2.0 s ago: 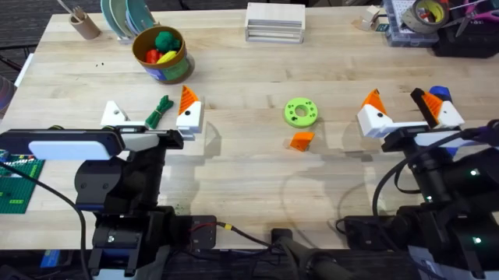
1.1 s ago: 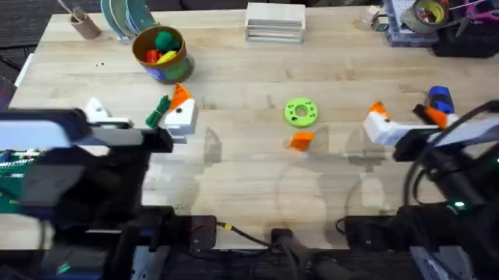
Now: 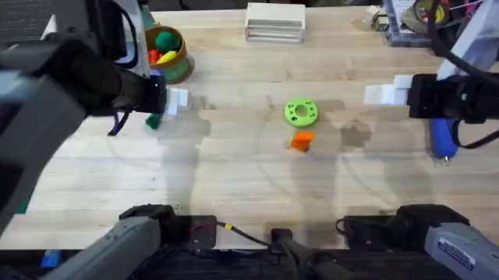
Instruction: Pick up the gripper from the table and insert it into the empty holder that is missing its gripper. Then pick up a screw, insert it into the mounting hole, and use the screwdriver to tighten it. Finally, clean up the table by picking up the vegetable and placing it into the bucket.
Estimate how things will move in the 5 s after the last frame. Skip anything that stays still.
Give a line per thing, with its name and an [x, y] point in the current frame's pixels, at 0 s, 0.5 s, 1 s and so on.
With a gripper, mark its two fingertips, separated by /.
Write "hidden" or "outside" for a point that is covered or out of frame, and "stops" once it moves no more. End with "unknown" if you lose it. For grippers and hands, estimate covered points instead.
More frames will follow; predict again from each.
left gripper: [109, 103]/[165, 98] [109, 104]/[158, 103] [105, 100]/[162, 95] [81, 86]/[161, 76] [54, 56]/[168, 60] [78, 34]/[195, 58] [53, 6]/[190, 25] [60, 0]/[194, 7] [90, 31]/[203, 39] [117, 63]/[210, 71] [136, 81]/[218, 89]

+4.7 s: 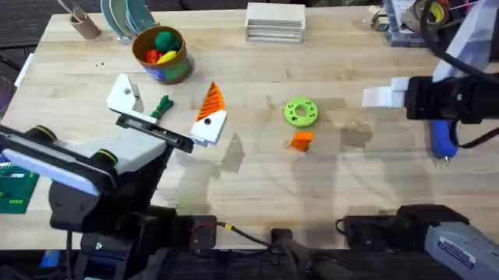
left gripper: [125, 74]/[213, 81] [143, 86]/[221, 95] [154, 93]/[225, 103] [154, 93]/[225, 103] [162, 94]/[232, 109] [184, 99]/[248, 122] [199, 106]/[257, 140] [213, 114]/[264, 159] [224, 120]/[270, 173] stops
right gripper: [374, 102]/[395, 103] [374, 102]/[395, 103] [374, 102]/[395, 103] [374, 102]/[395, 103] [374, 102]/[395, 103] [374, 102]/[395, 103] [350, 118]/[371, 115] [321, 138]/[340, 130] [297, 152]/[313, 142] [298, 141]/[307, 138] [299, 132]/[307, 130]

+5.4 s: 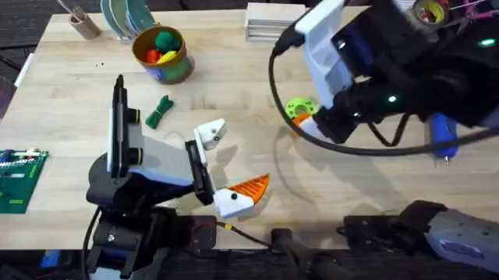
orange gripper finger: [302, 124] [275, 129] [247, 134] [229, 136] [231, 127] [221, 119] [211, 115] [208, 115] [209, 117] [210, 119] [218, 126]
left gripper: [224, 120]/[270, 173] [224, 119]/[270, 174] [224, 118]/[270, 175] [223, 117]/[269, 174] [218, 114]/[268, 168] [203, 105]/[260, 149] [194, 101]/[254, 136] [195, 101]/[255, 137] [203, 103]/[260, 146] [214, 108]/[260, 150] [232, 120]/[264, 164]
right gripper: [300, 124]/[307, 124] [274, 125]/[280, 128] [248, 126]/[253, 133] [232, 127]/[236, 135] [235, 117]/[239, 127] [225, 111]/[230, 122] [215, 106]/[220, 118] [212, 106]/[216, 119] [210, 110]/[214, 122] [208, 110]/[212, 123] [213, 110]/[218, 123]

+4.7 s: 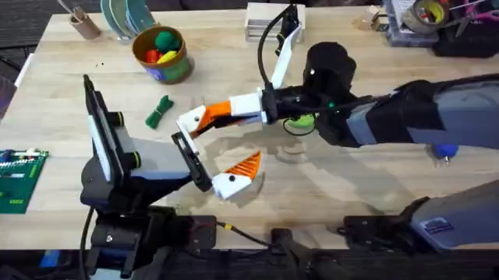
orange gripper finger: [210, 119] [223, 131] [233, 139] stops
left gripper: [218, 110]/[260, 151] [240, 128]/[266, 173] [257, 141]/[271, 190] stops
right gripper: [207, 110]/[211, 123] [218, 110]/[223, 122] [231, 99]/[237, 112] [252, 69]/[260, 82] [278, 79]/[289, 87] [285, 111]/[298, 110] [285, 121]/[300, 116] [285, 124]/[301, 115] [287, 124]/[300, 116] [291, 121]/[297, 117] [292, 119]/[296, 117]

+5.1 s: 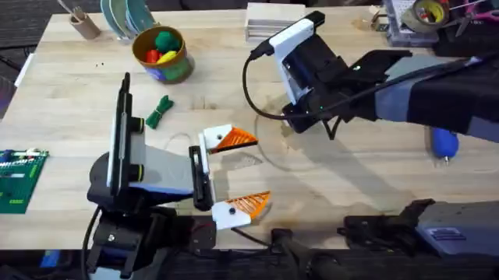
right gripper: [292, 119]/[296, 117] [293, 111]/[297, 110] [289, 104]/[293, 102] [267, 99]/[271, 97] [234, 117]/[238, 115] [218, 138]/[222, 137] stops

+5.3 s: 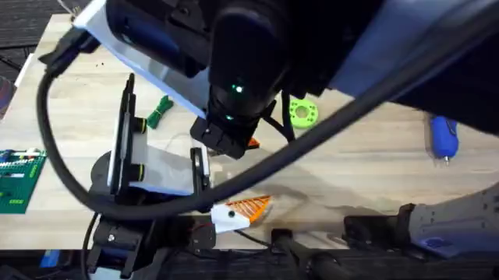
orange gripper finger: [235, 142] [235, 142] [235, 142] [236, 146] [241, 162] stops
small black screw: hidden hidden hidden [222, 143] [224, 160] stops
left gripper: [260, 145]/[271, 195] [260, 145]/[271, 195] [260, 145]/[271, 195] [260, 149]/[270, 192] [264, 164]/[266, 173] stops
right gripper: [218, 140]/[225, 138] [233, 118]/[253, 112] [248, 96]/[281, 86] [273, 77]/[317, 66] [338, 68]/[384, 71] [407, 72]/[455, 86] [443, 77]/[491, 94] [443, 84]/[486, 97] [431, 101]/[468, 109] [424, 108]/[461, 111] [419, 114]/[459, 114]

